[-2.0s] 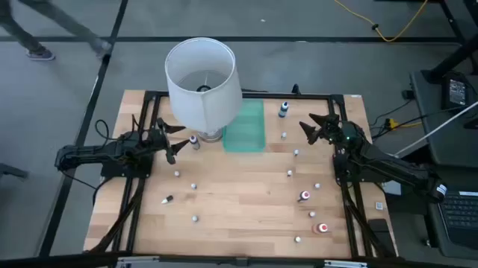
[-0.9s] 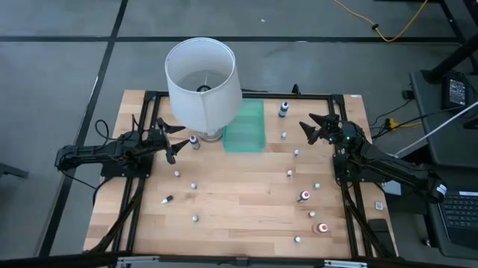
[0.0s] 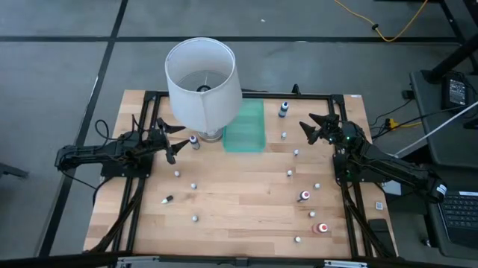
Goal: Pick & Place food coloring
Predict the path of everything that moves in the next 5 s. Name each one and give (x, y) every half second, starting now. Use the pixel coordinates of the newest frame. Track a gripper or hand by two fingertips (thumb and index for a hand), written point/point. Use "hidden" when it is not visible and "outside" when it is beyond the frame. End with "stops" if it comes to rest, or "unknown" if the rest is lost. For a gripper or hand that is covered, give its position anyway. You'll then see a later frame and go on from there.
robot's left gripper: (187, 128)/(190, 140) (187, 128)/(191, 140) (187, 128)/(190, 140) (187, 128)/(190, 140) (186, 127)/(190, 138) (185, 125)/(188, 136) (171, 119)/(176, 132) (162, 115)/(167, 124) (156, 106)/(164, 112) (145, 93)/(155, 98) (120, 83)/(135, 85)

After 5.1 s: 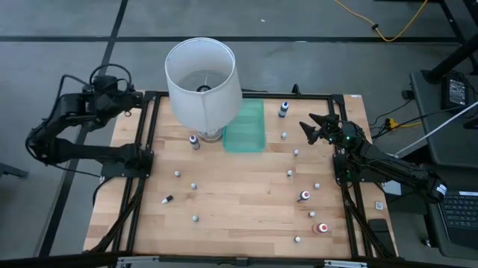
human hand: outside outside (96, 267)/(84, 266) (103, 267)/(87, 265) (118, 267)/(103, 266) (128, 263)/(113, 257) (138, 259)/(122, 248) (142, 257)/(126, 245) (139, 260)/(123, 247) (141, 262)/(125, 250) (145, 265)/(130, 254)
robot's left gripper: (119, 83)/(135, 85) (120, 86)/(136, 87) (128, 86)/(142, 87) (131, 92)/(145, 93) (152, 102)/(165, 102) (169, 97)/(181, 98) (171, 92)/(182, 95) (177, 97)/(187, 99) (174, 94)/(184, 98) (180, 94)/(190, 98) (182, 98)/(192, 100)

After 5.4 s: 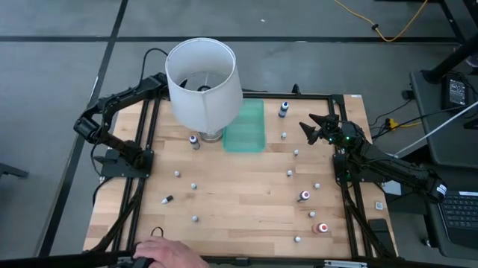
human hand: (149, 266)/(134, 256) (151, 266)/(136, 255) (150, 266)/(135, 254) (144, 266)/(128, 255) (137, 266)/(120, 256) (125, 267)/(107, 258) (105, 267)/(88, 264) (99, 267)/(82, 266) outside outside outside
robot's left gripper: (185, 100)/(195, 102) (186, 102)/(196, 104) (185, 103)/(193, 105) (187, 103)/(191, 104) (185, 101)/(190, 101) (175, 96)/(180, 96) (170, 88)/(175, 87) (170, 85)/(174, 84) (168, 85)/(172, 83) (160, 87)/(164, 84) (152, 87)/(154, 83)

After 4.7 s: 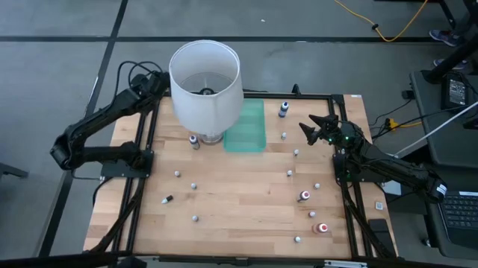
yellow food coloring bottle: hidden hidden hidden (150, 66) (147, 61) (153, 66) (155, 66) (153, 60) (152, 51) (164, 35) (196, 31)
robot's left gripper: (156, 86)/(160, 83) (150, 87)/(152, 83) (145, 84)/(146, 79) (144, 75)/(143, 70) (144, 70)/(144, 65) (148, 76)/(148, 73) (149, 76)/(149, 72) (147, 70)/(147, 66) (143, 62)/(144, 57) (152, 42)/(153, 37) (185, 36)/(188, 35)

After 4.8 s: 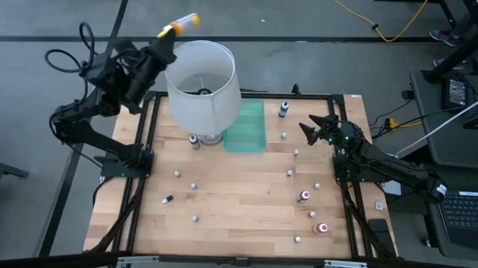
yellow food coloring bottle: (181, 25) (218, 46) (258, 83) (295, 128) (300, 159) (291, 171) (283, 175) (276, 177) stops
robot's left gripper: (171, 32)/(174, 30) (203, 46)/(206, 48) (245, 83)/(249, 88) (286, 126)/(289, 133) (292, 156)/(293, 164) (285, 166)/(287, 172) (279, 170)/(281, 175) (273, 176)/(275, 181) (274, 176)/(276, 181) (274, 181)/(275, 186) (276, 181)/(278, 187)
robot's right gripper: (300, 123)/(309, 116) (299, 123)/(309, 116) (299, 123)/(309, 116) (299, 123)/(309, 116) (299, 123)/(309, 116) (299, 123)/(309, 116) (299, 124)/(309, 117) (299, 124)/(309, 117) (299, 124)/(309, 117) (299, 123)/(305, 122) (300, 143)/(295, 136)

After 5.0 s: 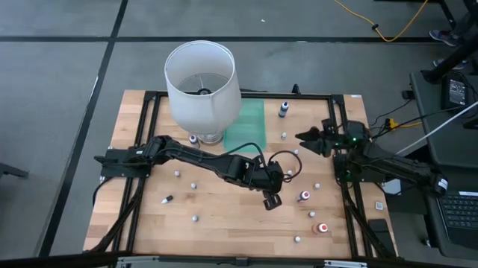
yellow food coloring bottle: (275, 179) (276, 179) (278, 181) (279, 179) (280, 179) (282, 179) (285, 178) (290, 175) (282, 185) stops
robot's left gripper: (276, 181)/(278, 187) (276, 185)/(279, 190) (279, 185)/(282, 190) (282, 181)/(285, 186) (284, 179)/(287, 183) (284, 178)/(287, 183) (281, 178)/(287, 186) (277, 173)/(285, 183) (288, 175)/(295, 186) (285, 181)/(291, 190) (285, 183)/(288, 188)
robot's right gripper: (300, 143)/(295, 136) (308, 157)/(302, 145) (308, 183)/(298, 171) (298, 198)/(288, 182) (289, 198)/(281, 182) (287, 195)/(284, 188) (285, 193)/(283, 188) (284, 188)/(281, 183) (276, 195)/(273, 189) stops

